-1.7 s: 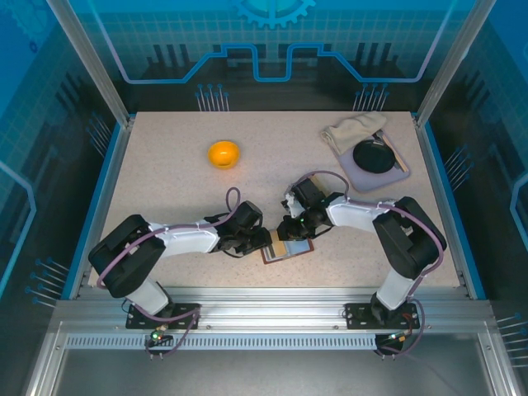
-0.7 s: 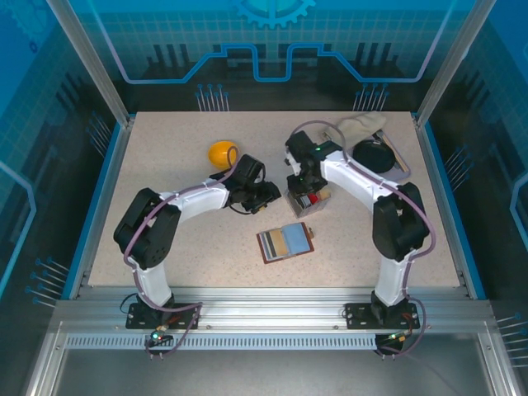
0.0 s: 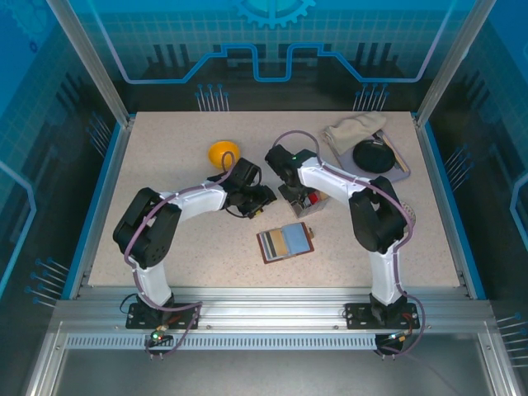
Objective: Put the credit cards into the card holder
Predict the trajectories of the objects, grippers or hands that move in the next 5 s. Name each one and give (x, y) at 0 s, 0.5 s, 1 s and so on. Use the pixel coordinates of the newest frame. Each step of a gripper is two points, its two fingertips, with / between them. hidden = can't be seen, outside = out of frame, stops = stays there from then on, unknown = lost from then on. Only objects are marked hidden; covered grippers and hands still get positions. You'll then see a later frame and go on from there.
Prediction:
clear plastic box of cards: (307, 196) (308, 196) (309, 195) (309, 195) (311, 194) (312, 194) (308, 195) (295, 201) stops
black credit card with VIP lettering: (300, 199) hidden hidden hidden hidden hidden hidden (288, 204) stops
black credit card: (302, 197) hidden hidden hidden hidden hidden hidden (289, 203) stops
robot's left gripper: (261, 210)/(272, 202) (261, 211)/(272, 203) (261, 211)/(272, 203) (261, 211)/(272, 203) (261, 211)/(272, 203) (261, 210)/(272, 202) (261, 210)/(272, 202) (254, 209)/(265, 200) (256, 207)/(265, 198) (253, 213)/(261, 203) (253, 213)/(261, 203)
robot's right gripper: (296, 198)/(305, 192) (300, 194)/(305, 190) (299, 195)/(307, 189) (300, 196)/(309, 190) (305, 189)/(311, 184) (303, 195)/(312, 189) (303, 194)/(308, 191) (285, 201)/(290, 199) (282, 204)/(292, 197) (284, 202)/(292, 195) (288, 198)/(291, 195)

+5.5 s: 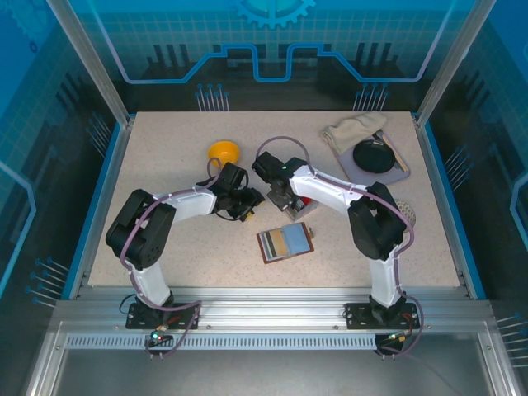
black credit card with VIP lettering: (290, 202) (293, 202) (295, 198) (294, 191) (291, 182) (289, 173) (289, 170) (290, 168) (290, 171) (280, 185) (271, 198)
black credit card: (291, 201) (294, 201) (296, 198) (295, 190) (292, 180) (289, 171) (290, 168) (291, 167) (297, 167) (303, 177) (296, 197)
robot's left gripper: (253, 213)/(261, 203) (253, 213)/(262, 204) (254, 213)/(263, 203) (260, 202)/(269, 192) (272, 183)/(280, 169) (283, 170)/(286, 161) (285, 164)/(285, 163) (285, 163)/(286, 161) (284, 165)/(285, 163) (271, 181)/(271, 180) (263, 193)/(263, 192)
robot's right gripper: (290, 196)/(290, 196) (292, 192)/(292, 192) (294, 191)/(294, 191) (301, 183)/(301, 183) (302, 170)/(302, 170) (295, 167)/(295, 167) (294, 166)/(298, 169) (294, 167)/(295, 168) (300, 168)/(302, 169) (306, 176)/(306, 176) (299, 195)/(299, 195)

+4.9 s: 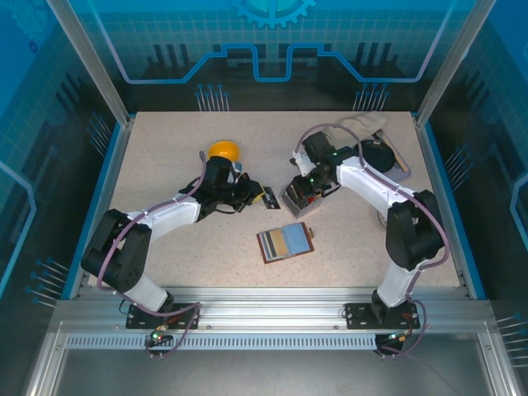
black credit card with VIP lettering: (271, 198) (271, 198) (271, 205) (275, 219) (278, 233) (283, 240) (287, 237) stops
robot's left gripper: (263, 192)/(264, 192) (263, 193)/(263, 192) (265, 200)/(266, 199) (274, 227)/(274, 227) (276, 232)/(276, 232) (278, 234)/(278, 234) (282, 232)/(282, 232) (283, 231)/(287, 229) (277, 233)/(280, 231) (283, 230)/(284, 229) (278, 232)/(283, 229)
robot's right gripper: (299, 194)/(299, 194) (297, 194)/(298, 194) (296, 197)/(302, 194) (301, 216)/(316, 212) (298, 229)/(314, 227) (303, 232)/(312, 232) (306, 231)/(308, 231) stops

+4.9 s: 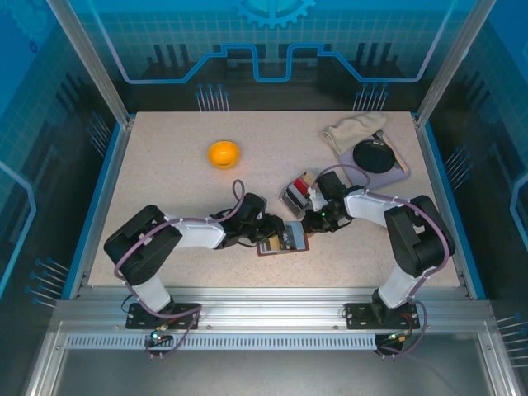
robot's left gripper: (278, 232)/(284, 228) (280, 231)/(280, 231) (284, 229)/(285, 229) (286, 227)/(287, 227) (280, 230)/(287, 226) (277, 235)/(283, 231) (282, 234)/(290, 231) (282, 238)/(290, 236) (285, 238)/(293, 236) (287, 237)/(294, 234) (283, 232)/(295, 228)
robot's right gripper: (305, 230)/(307, 230) (305, 230)/(307, 230) (305, 230)/(308, 230) (307, 230)/(308, 230) (307, 229)/(308, 229) (307, 229)/(308, 229) (307, 230)/(308, 230) (307, 230)/(308, 229) (307, 230)/(308, 230) (309, 231)/(310, 231) (310, 233)/(318, 233)

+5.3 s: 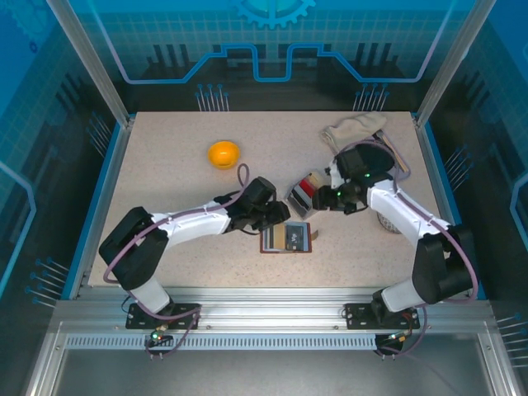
brown leather card holder: (285, 238) (285, 238) (285, 238) (285, 239) (285, 239) (285, 239) (285, 239) (286, 240) (291, 240) (301, 241) (309, 244)
clear plastic box of cards: (309, 195) (309, 196) (304, 199) stops
black credit card with VIP lettering: (295, 238) (295, 238) (295, 238) (294, 240) (294, 240) (294, 240) (294, 240) (295, 240) (300, 241) (306, 242) hidden
black credit card: (304, 196) (304, 196) (298, 199) (295, 200) (294, 200) (294, 200) (293, 200) (293, 200) (293, 200) (293, 200) hidden
robot's left gripper: (274, 221)/(286, 216) (272, 208)/(282, 200) (272, 205)/(282, 197) (273, 205)/(283, 196) (274, 206)/(282, 199) (276, 208)/(285, 200) (261, 213)/(273, 204) (259, 234)/(272, 226) (267, 231)/(276, 225) (283, 228)/(290, 222) (301, 228)/(309, 224)
robot's right gripper: (316, 205)/(330, 205) (314, 176)/(331, 177) (302, 189)/(317, 193) (310, 186)/(328, 185) (307, 189)/(325, 184) (309, 192)/(327, 186) (312, 204)/(332, 203) (308, 233)/(321, 235) (312, 236)/(314, 236) (313, 238)/(314, 238) (329, 241)/(329, 241)

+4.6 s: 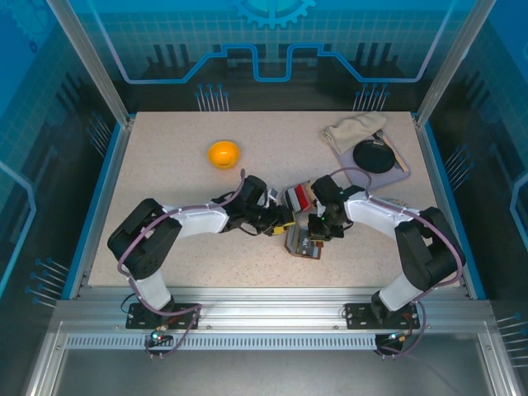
brown leather card holder: (304, 241) (310, 245) (311, 247) (303, 248) (297, 249) stops
robot's left gripper: (287, 228)/(295, 223) (305, 229)/(313, 224) (319, 239)/(328, 235) (306, 244)/(315, 239) (305, 241)/(315, 235) (305, 240)/(315, 235) (304, 241)/(313, 236) (304, 239)/(313, 234) (302, 235)/(311, 230) (283, 238)/(293, 235) (276, 251)/(285, 248)
robot's right gripper: (314, 239)/(314, 239) (332, 244)/(333, 244) (337, 249)/(337, 249) (321, 239)/(324, 240) (324, 241)/(328, 242) (320, 240)/(329, 241) (317, 242)/(321, 243) (317, 243)/(322, 243) (320, 244)/(320, 244) (319, 244)/(319, 244) (316, 242)/(316, 242)

